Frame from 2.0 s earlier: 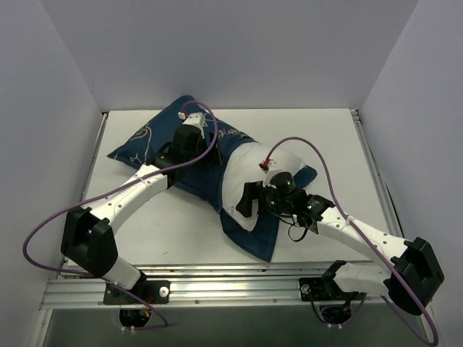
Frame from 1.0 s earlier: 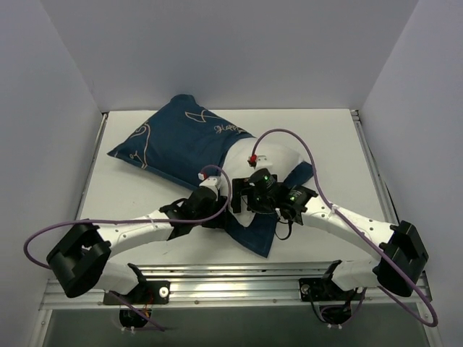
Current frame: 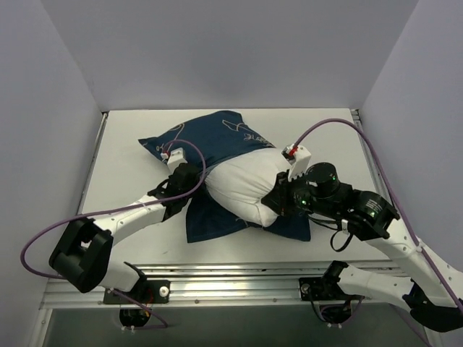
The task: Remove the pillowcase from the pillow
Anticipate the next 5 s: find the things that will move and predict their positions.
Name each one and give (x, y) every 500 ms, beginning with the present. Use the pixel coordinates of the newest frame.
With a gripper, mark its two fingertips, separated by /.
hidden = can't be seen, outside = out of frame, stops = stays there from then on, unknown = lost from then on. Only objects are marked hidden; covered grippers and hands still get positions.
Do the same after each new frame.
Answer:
white pillow: (227, 168) (230, 173) (235, 173) (243, 171) (249, 163) (248, 163) (249, 160) (248, 159) (246, 158) stops
dark blue pillowcase: (221, 167) (224, 163) (231, 155) (253, 147) (273, 147) (273, 147) (276, 143) stops
robot's left gripper: (197, 183)/(197, 183) (179, 181)/(199, 175) (191, 191)/(210, 186) (197, 155)/(218, 152) (195, 160)/(219, 168) (230, 192)/(252, 206) (237, 203)/(238, 203) (234, 194)/(234, 194) (227, 193)/(227, 193) stops
robot's right gripper: (262, 201)/(263, 200) (241, 227)/(259, 212) (274, 178)/(301, 177) (236, 203)/(257, 198) (241, 180)/(263, 180) (277, 181)/(300, 186) (261, 203)/(281, 206) (253, 209)/(264, 210) (258, 199)/(260, 199) (253, 197)/(257, 197) (248, 199)/(250, 199)

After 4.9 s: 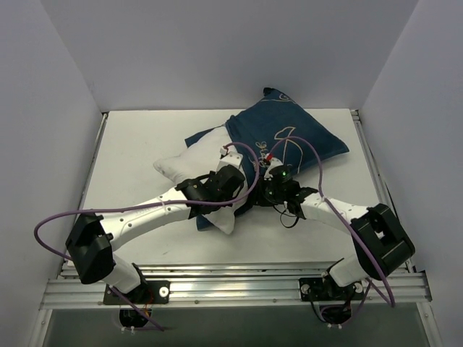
white pillow: (244, 158) (240, 158) (246, 171) (244, 179) (244, 194) (246, 196) (237, 194) (232, 194) (226, 196) (221, 192) (217, 189)
dark blue pillowcase: (274, 143) (276, 140) (286, 155) (288, 158) (286, 164) (292, 165) (283, 164) (285, 166) (294, 167) (297, 172) (297, 173)
robot's left gripper: (225, 194)/(225, 194) (209, 185)/(209, 185) (185, 185)/(185, 185) (183, 194)/(207, 197) (197, 167)/(218, 168) (231, 171)/(232, 170) (231, 165)/(231, 165) (224, 168)/(224, 168) (202, 171)/(202, 171) (191, 174)/(191, 174) (204, 142)/(227, 153)
robot's right gripper: (247, 199)/(250, 199) (271, 178)/(272, 179) (313, 160)/(314, 161) (310, 154)/(325, 167) (298, 159)/(321, 168) (265, 158)/(290, 158) (240, 148)/(264, 141) (254, 149)/(255, 149) (298, 134)/(299, 134) (280, 134)/(286, 136) (276, 151)/(295, 155)

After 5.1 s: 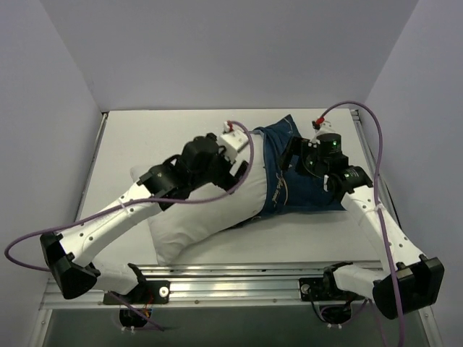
white pillow: (217, 189) (216, 188) (215, 181) (216, 179) (214, 182) (208, 184) (201, 189) (180, 179) (178, 162) stops
dark blue pillowcase: (297, 172) (296, 171) (293, 160) (295, 159) (291, 159) (289, 155) (307, 170) (326, 142) (320, 137) (315, 151) (315, 152)
robot's left gripper: (220, 156)/(241, 174) (237, 199)/(250, 221) (241, 194)/(241, 194) (244, 187)/(244, 187) (239, 187)/(239, 187) (216, 179)/(216, 179) (184, 192)/(184, 192) (163, 183)/(163, 183) (178, 163)/(178, 163) (176, 163)/(200, 160) (132, 148)/(161, 143)
robot's right gripper: (277, 160)/(300, 164) (285, 178)/(309, 183) (284, 191)/(307, 196) (270, 196)/(291, 199) (265, 188)/(269, 188) (294, 168)/(295, 168) (333, 162)/(334, 163) (357, 103)/(358, 104) (322, 100)/(323, 100) (279, 164)/(290, 171) (312, 107)/(339, 118)

